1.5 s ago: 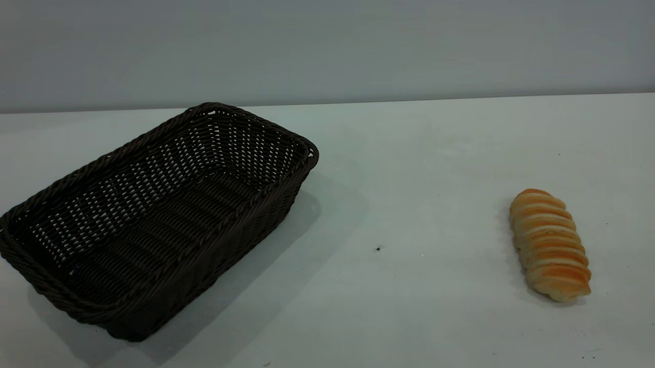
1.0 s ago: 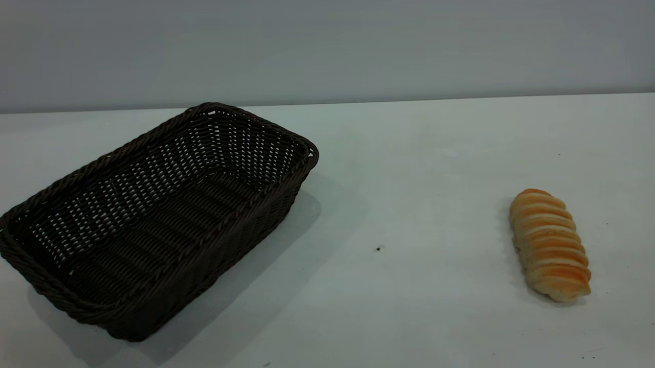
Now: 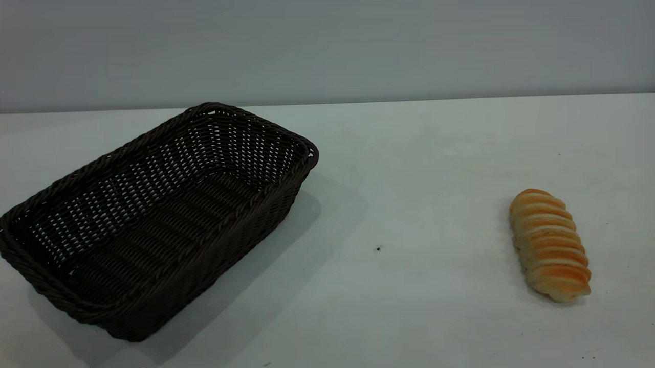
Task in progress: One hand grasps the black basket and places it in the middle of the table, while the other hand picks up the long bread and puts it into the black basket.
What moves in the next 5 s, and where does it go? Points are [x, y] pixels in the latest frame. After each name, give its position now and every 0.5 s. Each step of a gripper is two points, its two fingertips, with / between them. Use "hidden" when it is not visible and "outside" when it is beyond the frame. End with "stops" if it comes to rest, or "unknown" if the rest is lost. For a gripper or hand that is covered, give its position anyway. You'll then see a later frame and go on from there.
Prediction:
black wicker basket: [159, 217] [159, 217] [159, 217] [159, 217] [159, 217] [159, 217] [159, 217] [173, 215] [208, 217] [243, 220] [260, 223]
robot's left gripper: outside outside outside outside outside/[12, 218] outside/[45, 246] [26, 313]/[80, 278] [60, 289]/[72, 280] [111, 182]/[123, 177] [159, 209]/[170, 208] [155, 217]/[177, 215]

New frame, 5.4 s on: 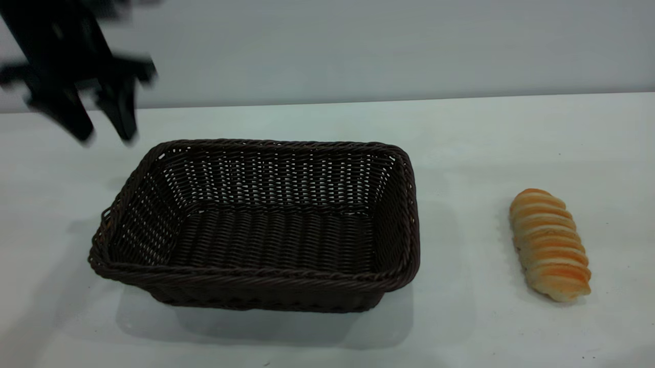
long ridged bread: [550, 245] [550, 245] [550, 242] [506, 218] [345, 136] [327, 222] [325, 244] stops
robot's left gripper: [94, 140]/[140, 140] outside outside outside outside outside outside outside outside outside outside
robot's right gripper: outside [611, 138]/[645, 138] [548, 255]/[577, 249] [545, 182]/[548, 182] [350, 123]/[355, 123] [374, 130]/[402, 129] outside outside outside outside outside

